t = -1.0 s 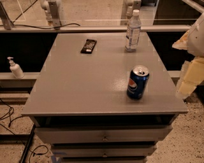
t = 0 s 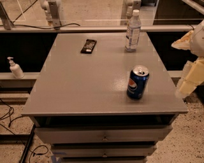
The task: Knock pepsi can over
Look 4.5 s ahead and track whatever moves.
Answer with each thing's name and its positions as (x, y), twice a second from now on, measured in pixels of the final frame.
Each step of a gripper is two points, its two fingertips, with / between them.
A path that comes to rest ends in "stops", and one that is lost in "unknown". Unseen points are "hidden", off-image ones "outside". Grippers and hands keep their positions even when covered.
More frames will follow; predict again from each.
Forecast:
blue pepsi can: (138, 82) (138, 82) (138, 82) (138, 82) (138, 82) (135, 81) (125, 77) (111, 72) (97, 67) (96, 67)
robot gripper: (172, 46)/(178, 96) (169, 52)/(177, 100) (165, 60)/(176, 105) (160, 61)/(169, 103) (155, 61)/(163, 102) (140, 61)/(144, 98) (123, 60)/(124, 93) (111, 53)/(108, 84) (100, 45)/(93, 74) (106, 43)/(100, 73)

